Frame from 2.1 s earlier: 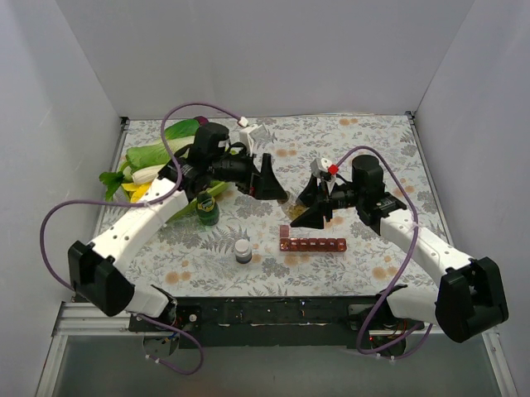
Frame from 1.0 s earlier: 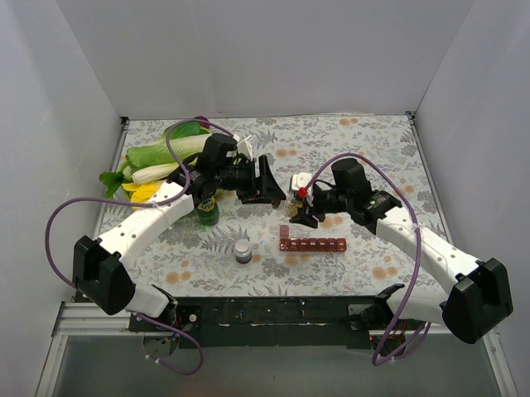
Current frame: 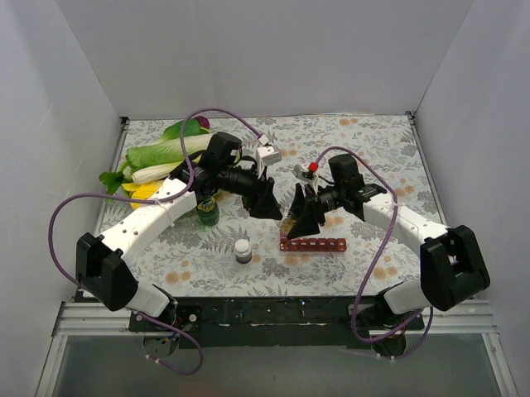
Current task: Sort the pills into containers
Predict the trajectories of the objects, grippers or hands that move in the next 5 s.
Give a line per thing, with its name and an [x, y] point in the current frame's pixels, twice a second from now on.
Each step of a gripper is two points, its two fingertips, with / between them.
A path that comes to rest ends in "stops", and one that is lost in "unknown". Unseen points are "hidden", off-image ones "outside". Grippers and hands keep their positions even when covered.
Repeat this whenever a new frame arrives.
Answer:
clear bottle of yellow pills: [286, 221] [287, 213] [288, 206] [289, 204] [289, 204] [289, 204] [289, 215] [289, 216] [288, 208] stops
robot's left gripper: [278, 205]/[283, 217] [268, 194]/[279, 210] [273, 202]/[287, 196] [275, 204]/[289, 199] [275, 202]/[289, 197] [279, 202]/[289, 198] [281, 209]/[290, 210] [268, 200]/[285, 212] [261, 200]/[279, 198] [270, 202]/[285, 196] [276, 206]/[286, 202]
robot's right gripper: [286, 235]/[281, 225] [286, 229]/[282, 215] [290, 219]/[292, 201] [292, 215]/[295, 198] [292, 216]/[294, 198] [291, 215]/[294, 197] [290, 227]/[291, 211] [289, 237]/[284, 225] [288, 222]/[288, 205] stops

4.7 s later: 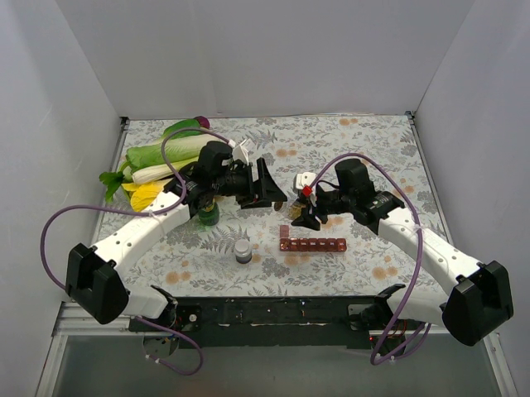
clear bottle of yellow pills: [288, 209] [289, 212] [285, 221] [284, 215] [285, 211] [287, 212] [286, 219] stops
robot's left gripper: [272, 204]/[287, 198] [278, 208]/[286, 205] [276, 211]/[279, 220] [258, 179]/[273, 194] [267, 204]/[282, 194] [279, 207]/[286, 203] [279, 212]/[283, 218] [270, 187]/[276, 211] [271, 203]/[286, 205] [280, 208]/[293, 209] [279, 212]/[288, 213]
robot's right gripper: [290, 222]/[292, 205] [290, 223]/[292, 206] [282, 238]/[280, 226] [283, 234]/[280, 220] [287, 225]/[288, 209] [288, 224]/[290, 207] [283, 235]/[282, 221] [283, 242]/[279, 228] [284, 235]/[283, 220] stops

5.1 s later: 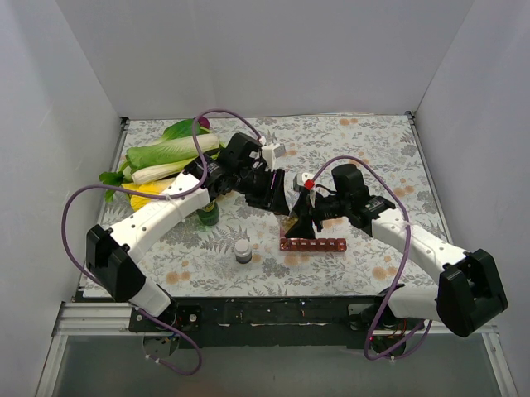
clear bottle of yellow pills: [286, 219] [284, 221] [284, 221] [284, 221] [278, 222] [256, 220] [234, 229] [211, 238] [205, 241] stops
robot's left gripper: [279, 211]/[288, 213] [274, 196]/[291, 214] [274, 204]/[287, 214] [279, 211]/[285, 216] [273, 213]/[280, 218] [239, 206]/[250, 210] [199, 237]/[212, 234] [195, 241]/[207, 237] [192, 240]/[218, 228] [245, 207]/[270, 207] [267, 206]/[275, 204]
robot's right gripper: [284, 233]/[285, 219] [282, 233]/[281, 220] [282, 233]/[281, 220] [282, 234]/[281, 221] [284, 238]/[282, 216] [296, 230]/[296, 203] [308, 228]/[312, 203] [309, 231]/[314, 204] [314, 244]/[312, 215] [320, 257]/[315, 232] [320, 253]/[318, 239]

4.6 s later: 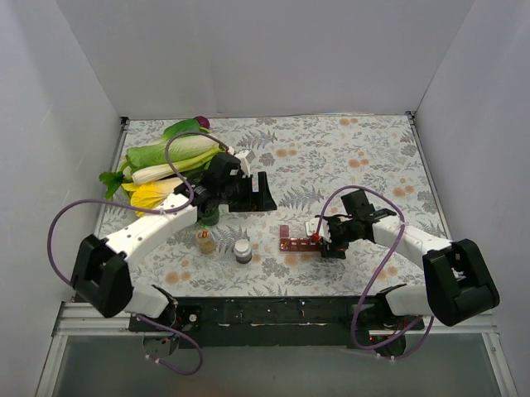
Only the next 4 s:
robot's left gripper: [254, 207]/[275, 206] [269, 211]/[274, 210] [276, 222]/[278, 221] [282, 230]/[283, 230] [283, 246]/[284, 246] [288, 221]/[289, 221] [281, 242]/[282, 242] [278, 219]/[284, 219] [238, 160]/[263, 167]
robot's right gripper: [321, 256]/[317, 234] [320, 252]/[317, 239] [319, 251]/[316, 239] [317, 250]/[315, 238] [316, 249]/[315, 237] [316, 249]/[314, 237] [316, 248]/[314, 236] [316, 251]/[314, 232] [321, 211]/[330, 185]

